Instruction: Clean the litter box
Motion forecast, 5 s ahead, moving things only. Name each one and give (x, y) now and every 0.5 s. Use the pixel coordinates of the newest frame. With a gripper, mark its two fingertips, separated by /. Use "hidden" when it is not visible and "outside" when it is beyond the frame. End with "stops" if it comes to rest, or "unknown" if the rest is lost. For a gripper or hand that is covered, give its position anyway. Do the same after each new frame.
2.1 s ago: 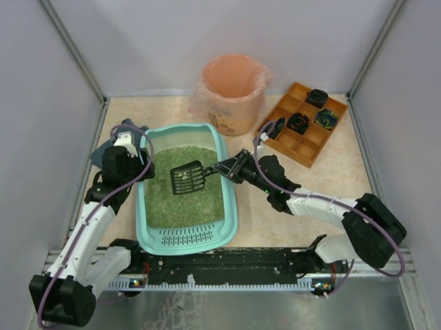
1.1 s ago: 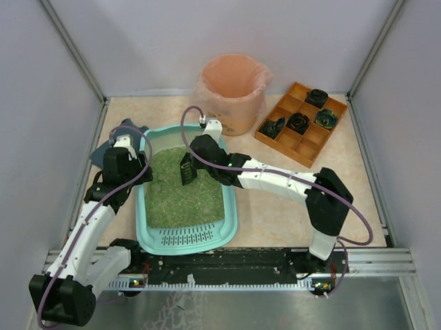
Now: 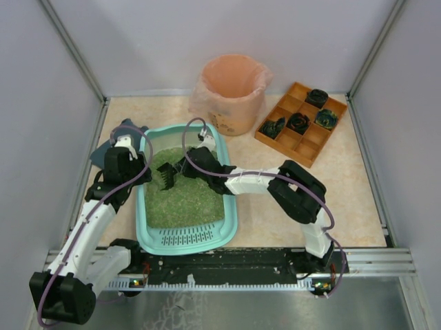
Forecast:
black slotted litter scoop: (170, 174) (172, 179) (174, 177) (183, 172) (194, 164) (197, 165) (190, 166) (198, 135) (209, 106) (227, 91) (245, 75)
small pale green litter clumps: hidden hidden (163, 178) (170, 174) (183, 168) (185, 173) (178, 177) (187, 145) (198, 116) (217, 101) (236, 86)
robot's right gripper: (175, 167)/(177, 167) (178, 171)/(179, 171) (183, 166)/(185, 167) (200, 162)/(201, 162) (216, 154)/(216, 155) (213, 159)/(213, 160) (209, 160)/(210, 160) (211, 149)/(212, 150) (234, 87)/(235, 88) (271, 57)/(272, 59) (263, 65)/(265, 66)

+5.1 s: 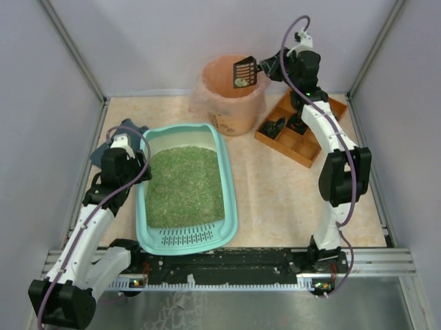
black slotted litter scoop: (249, 72) (241, 70) (234, 69) (220, 92) (198, 144) (182, 168) (174, 174) (171, 179) (172, 185) (177, 184) (187, 174)
round green litter clump: (160, 189) (160, 189) (160, 189) (160, 189) (160, 189) (160, 189) (160, 189) (158, 189) (156, 190) (161, 187) (172, 178)
robot's right gripper: (260, 63)/(262, 64) (233, 66)/(235, 64) (248, 45)/(251, 44) (234, 91)/(236, 90) (208, 130)/(211, 130) (186, 156)/(188, 156) (176, 164)/(178, 163) (171, 172)/(173, 172) (179, 179)/(181, 180) (186, 174)/(188, 175) (206, 162)/(208, 163)

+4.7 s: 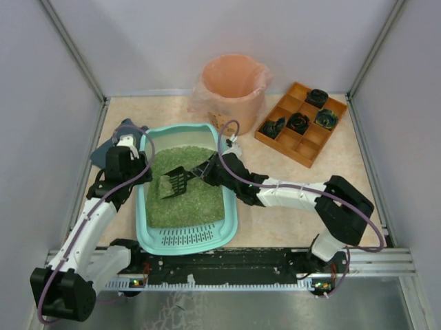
black slotted litter scoop: (180, 180) (193, 168) (197, 162) (199, 164) (196, 169) (194, 170) (204, 131) (238, 79) (254, 65) (244, 67) (223, 75)
round green litter clump: (165, 183) (178, 175) (185, 171) (187, 173) (184, 179) (182, 180) (191, 140) (224, 84) (242, 71) hidden hidden
robot's right gripper: (193, 169)/(195, 170) (216, 157)/(217, 157) (219, 152)/(220, 153) (215, 155)/(216, 156) (215, 156)/(216, 157) (210, 160)/(211, 160) (213, 123)/(214, 124) (259, 76)/(259, 77) (269, 59)/(270, 60) (243, 65)/(246, 64) (224, 69)/(226, 67)

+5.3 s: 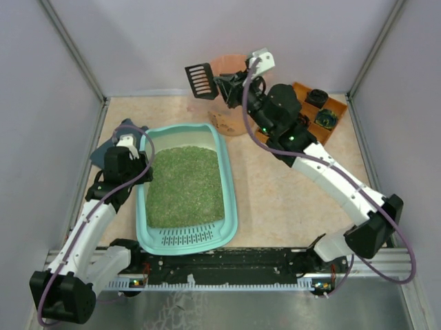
black slotted litter scoop: (207, 82) (193, 131) (192, 148) (185, 150) (171, 159) (170, 171) (175, 177) (182, 176) (195, 164) stops
oval green litter clump: hidden hidden hidden hidden hidden hidden hidden (169, 176) (181, 167) (188, 171) (188, 169)
robot's right gripper: (216, 77)/(218, 75) (199, 123)/(201, 123) (195, 139)/(198, 139) (189, 139)/(192, 139) (170, 150)/(172, 150) (173, 160)/(174, 160) (182, 167)/(183, 168) (194, 161)/(196, 162) (213, 151)/(214, 152) stops

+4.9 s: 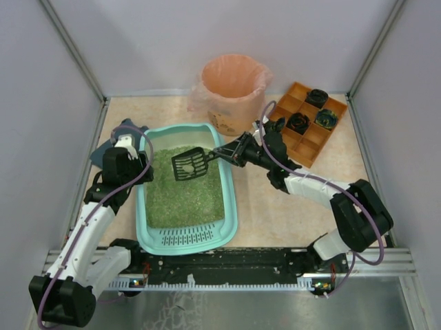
black slotted litter scoop: (195, 162) (195, 163) (195, 165) (194, 166) (189, 169) (192, 150) (201, 102) (240, 63) (249, 72) (242, 76) (231, 64)
oval green litter clump: (188, 168) (187, 171) (188, 169) (186, 170) (179, 169) (179, 151) (188, 100) (233, 61) (240, 83) (238, 89) hidden
robot's right gripper: (215, 150)/(215, 151) (212, 150)/(213, 151) (212, 154)/(213, 155) (211, 155)/(211, 156) (210, 153)/(211, 154) (209, 145)/(210, 146) (220, 89)/(220, 91) (261, 55)/(262, 57) (259, 67)/(261, 68) (246, 72)/(248, 72) (237, 57)/(240, 56)

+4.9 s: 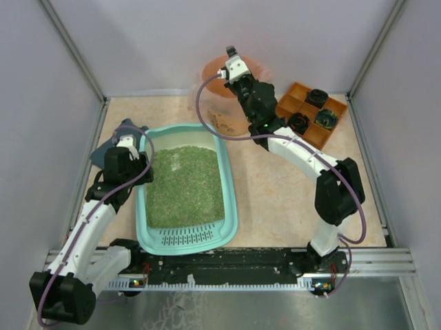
black slotted litter scoop: (234, 63) (223, 67) (207, 120) (196, 150) (189, 151) (170, 159) (168, 167) (171, 178) (170, 182) (173, 185) (179, 183)
robot's right gripper: (234, 63)/(236, 61) (236, 62)/(239, 61) (213, 118)/(215, 119) (204, 140)/(206, 140) (195, 139)/(197, 140) (175, 149)/(177, 149) (171, 156)/(172, 156) (175, 168)/(177, 168) (174, 172)/(176, 173) (181, 174)/(182, 175) (187, 171)/(189, 171)

